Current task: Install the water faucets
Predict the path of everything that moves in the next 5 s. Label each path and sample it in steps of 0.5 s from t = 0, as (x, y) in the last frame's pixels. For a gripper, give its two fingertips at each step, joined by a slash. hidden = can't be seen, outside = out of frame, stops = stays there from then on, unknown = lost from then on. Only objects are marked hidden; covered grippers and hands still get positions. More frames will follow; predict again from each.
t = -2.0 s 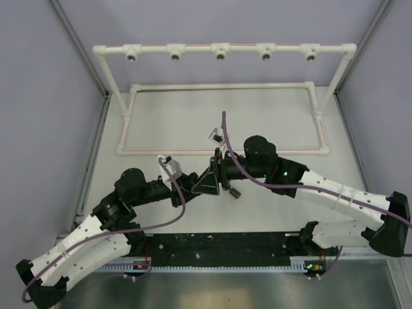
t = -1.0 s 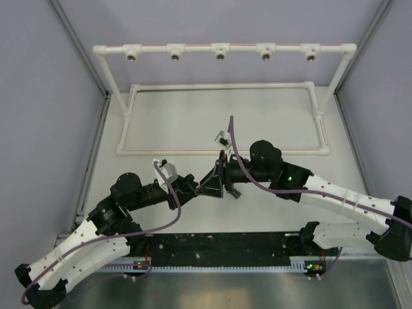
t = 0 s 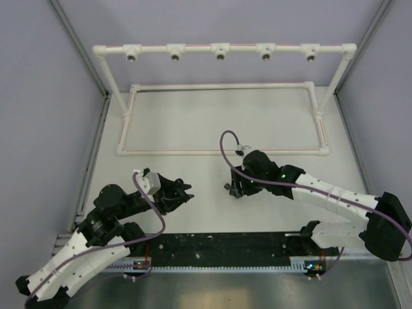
dark metal faucet: (233, 191) (233, 191) (233, 191) (233, 191) (233, 194) (228, 205) (225, 206) (224, 202) (227, 196) hidden hidden
black faucet: (174, 191) (174, 193) (175, 194) (177, 194) (183, 197) (186, 188) (189, 178) (184, 175) (170, 174) (164, 176) (163, 179)
robot's left gripper: (191, 186)/(193, 194) (191, 190)/(194, 197) (191, 189)/(194, 197) (193, 192)/(195, 199) (198, 198)/(199, 206) (202, 187)/(204, 194) (207, 179)/(210, 184) (204, 174)/(207, 177) (188, 172)/(192, 176) (180, 174)/(184, 177) (178, 177)/(183, 182)
robot's right gripper: (231, 192)/(242, 189) (232, 197)/(241, 189) (231, 194)/(238, 187) (235, 193)/(237, 192) (231, 195)/(233, 192) (226, 210)/(226, 206) (223, 210)/(223, 206) (220, 205)/(221, 202) (226, 201)/(229, 198) (225, 191)/(226, 187) (221, 191)/(223, 183)

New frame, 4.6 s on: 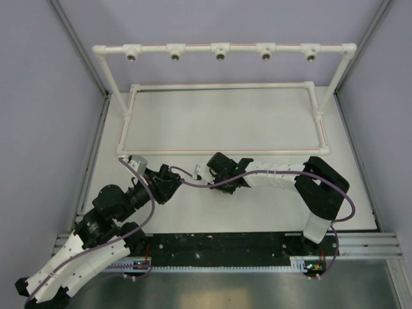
black faucet: (162, 177) (163, 180) (163, 183) (159, 181) (156, 180) stops
robot's left gripper: (178, 175)/(183, 178) (179, 179)/(183, 183) (182, 182)/(186, 188) (178, 179)/(182, 185) (175, 178)/(179, 182) stops
robot's right gripper: (225, 190)/(226, 186) (221, 191)/(223, 183) (217, 186)/(221, 177) (214, 176)/(223, 171) (217, 183)/(226, 190) (220, 184)/(228, 192) (221, 186)/(230, 195) (222, 176)/(231, 184) (217, 168)/(228, 174) (217, 173)/(228, 177) (216, 176)/(227, 179)

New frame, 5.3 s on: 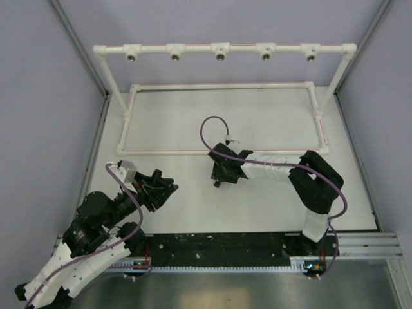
dark metal faucet: (221, 178) hidden hidden hidden hidden (226, 163) (227, 159) (228, 156) (225, 149) (216, 136) hidden
black faucet: (155, 182) (155, 183) (155, 183) (155, 182) (156, 182) (157, 180) (162, 181) (167, 182) (172, 180) (168, 174) (154, 177)
robot's left gripper: (173, 180)/(177, 184) (173, 180)/(177, 185) (172, 180)/(176, 185) (172, 181)/(176, 185) (174, 181)/(178, 186) (175, 178)/(179, 183) (184, 181)/(187, 186) (188, 182)/(191, 189) (196, 181)/(198, 188) (187, 171)/(190, 177) (175, 172)/(179, 178)
robot's right gripper: (215, 178)/(226, 180) (216, 183)/(223, 184) (215, 183)/(223, 184) (220, 183)/(222, 183) (225, 186)/(228, 187) (222, 165)/(223, 167) (223, 158)/(223, 160) (224, 162)/(224, 162) (221, 151)/(221, 149) (211, 145)/(213, 145) (229, 198)/(231, 196)

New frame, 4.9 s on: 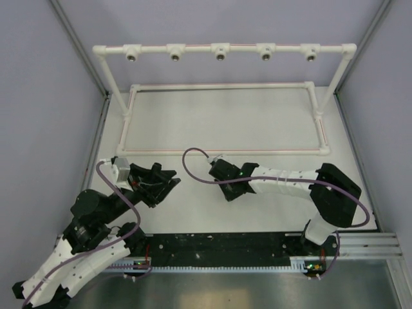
dark metal faucet: hidden hidden hidden hidden (228, 169) (228, 150) (220, 144) (215, 143) (212, 146) stops
black faucet: (154, 176) (153, 178) (153, 178) (153, 178) (152, 177) (164, 174) (178, 171) (189, 172) (192, 171) stops
robot's left gripper: (175, 172)/(179, 177) (175, 173)/(179, 179) (174, 174)/(178, 180) (174, 174)/(178, 180) (172, 174)/(176, 179) (189, 173)/(192, 180) (197, 171)/(200, 178) (209, 175)/(212, 182) (208, 170)/(212, 177) stops
robot's right gripper: (228, 196)/(231, 195) (225, 202)/(233, 197) (226, 202)/(232, 199) (229, 201)/(231, 200) (232, 186)/(235, 185) (225, 143)/(227, 143) (212, 146)/(213, 146) (205, 146)/(207, 146) (202, 150)/(204, 150) (201, 151)/(203, 151) (201, 153)/(203, 153)

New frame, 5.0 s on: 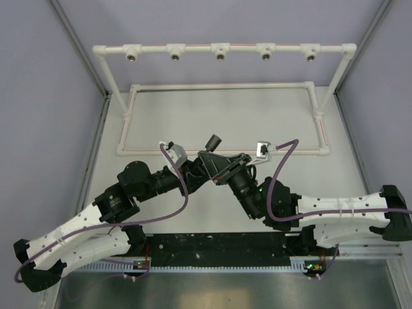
dark metal faucet: (210, 148) (209, 147) (206, 146) (204, 150) (208, 159) (218, 163) (212, 159) (212, 153) (212, 153) (208, 159) (209, 164)
black faucet: (192, 171) (194, 168) (197, 165) (193, 169) (182, 172) (177, 171) (192, 177) (198, 181) (200, 182) stops
robot's left gripper: (208, 168)/(212, 175) (206, 163)/(211, 170) (203, 163)/(208, 170) (201, 169)/(205, 175) (198, 169)/(201, 176) (196, 166)/(200, 174) (211, 180)/(213, 187) (214, 184)/(217, 190) (215, 186)/(218, 192) (211, 188)/(214, 194) (210, 191)/(212, 197)
robot's right gripper: (201, 153)/(203, 153) (200, 150)/(202, 150) (197, 151)/(200, 152) (196, 155)/(199, 156) (200, 164)/(203, 164) (211, 167)/(215, 167) (214, 157)/(217, 154) (209, 154)/(213, 152) (205, 151)/(209, 149) (201, 165)/(204, 163) (203, 168)/(207, 167)

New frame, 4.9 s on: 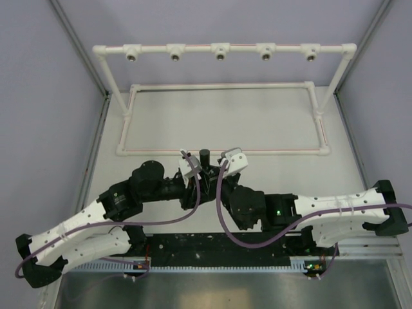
dark metal faucet: (205, 164) (221, 162) (209, 160) (205, 159) (207, 159) (211, 161) (222, 166) hidden hidden hidden (239, 195)
black faucet: (203, 183) (193, 183) (194, 181) (195, 179) (197, 177) (196, 178) (187, 178) (180, 180) (179, 183) (186, 197) (194, 211)
robot's left gripper: (210, 190)/(212, 196) (207, 181)/(210, 187) (211, 179)/(214, 186) (213, 179)/(216, 186) (212, 177)/(216, 183) (209, 179)/(213, 185) (199, 179)/(203, 184) (191, 178)/(195, 183) (193, 182)/(197, 187) (208, 207)/(209, 213) (210, 221)/(208, 228)
robot's right gripper: (202, 168)/(206, 166) (227, 161)/(230, 160) (203, 166)/(207, 165) (199, 163)/(203, 162) (203, 163)/(206, 162) (205, 162)/(210, 161) (214, 169)/(218, 169) (235, 192)/(239, 191) (230, 201)/(243, 197) (223, 197)/(228, 183) (224, 201)/(223, 184)

